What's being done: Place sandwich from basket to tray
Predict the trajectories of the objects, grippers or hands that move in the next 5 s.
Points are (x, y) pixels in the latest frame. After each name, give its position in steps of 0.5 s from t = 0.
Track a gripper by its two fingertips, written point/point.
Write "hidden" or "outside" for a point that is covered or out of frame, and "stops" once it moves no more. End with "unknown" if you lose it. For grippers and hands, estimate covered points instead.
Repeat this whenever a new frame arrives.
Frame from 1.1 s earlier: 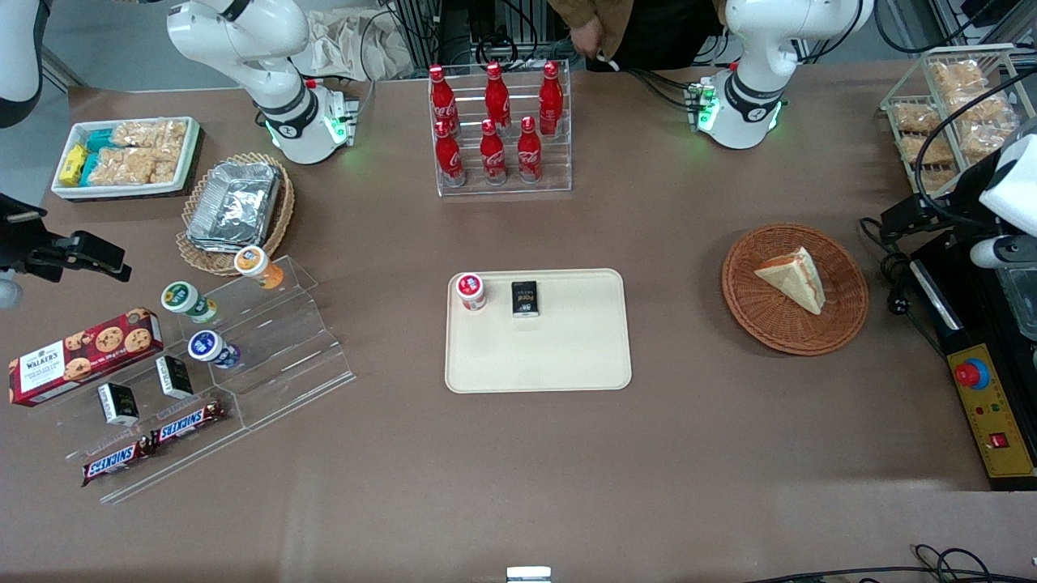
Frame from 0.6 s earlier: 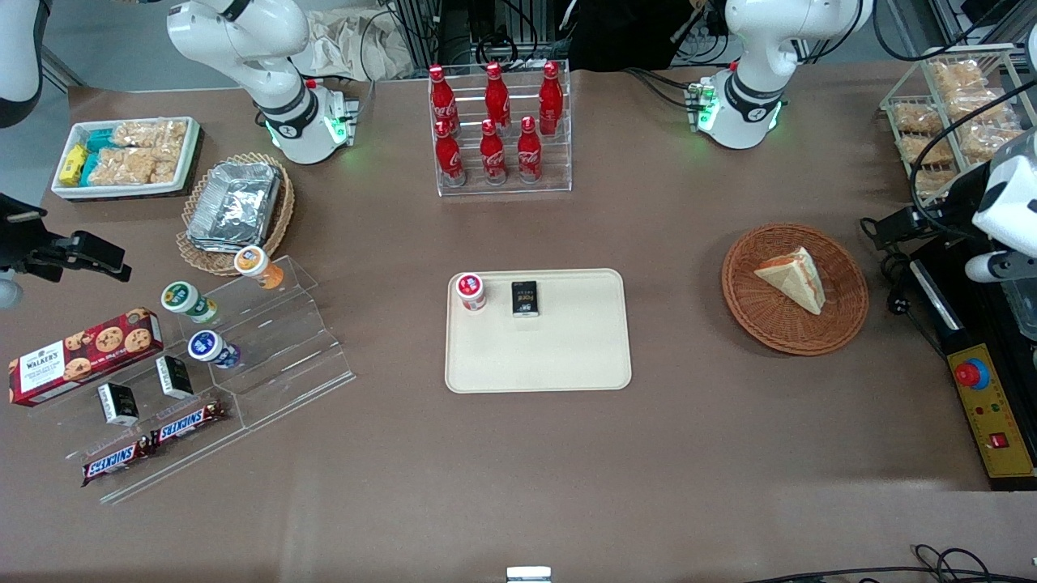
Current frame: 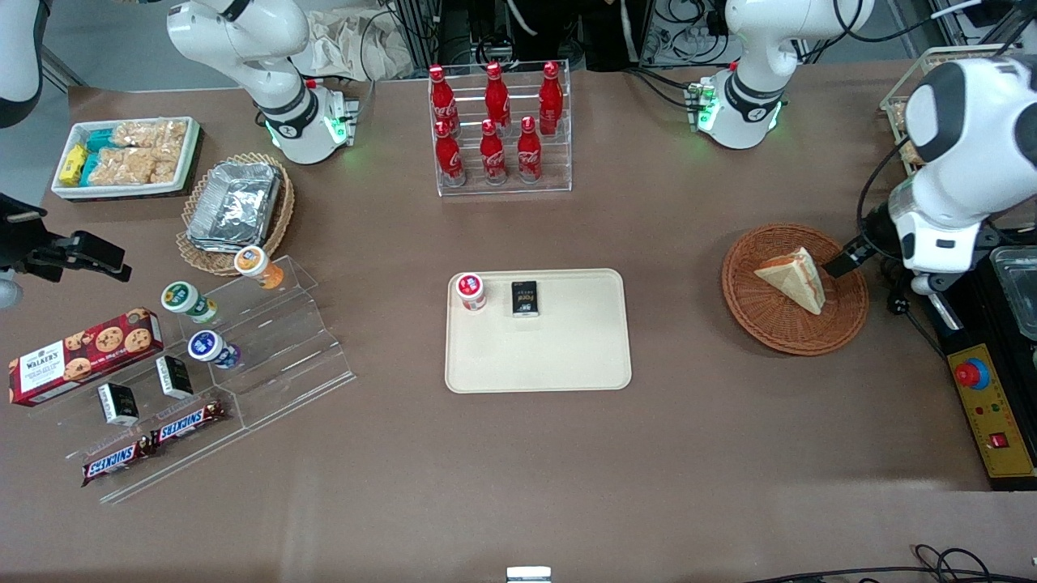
triangular sandwich: (794, 279) (794, 279) (794, 279) (796, 279) (808, 279) (767, 281) (710, 285) (645, 313) (609, 336) stops
gripper: (828, 270)/(864, 239) (811, 280)/(836, 246) (794, 286)/(816, 255) (790, 285)/(803, 267) (799, 280)/(806, 271) (843, 254)/(854, 249) (736, 250)/(750, 248) (635, 288)/(649, 288) (602, 323)/(614, 323) (593, 326)/(617, 327) (583, 328)/(627, 328)

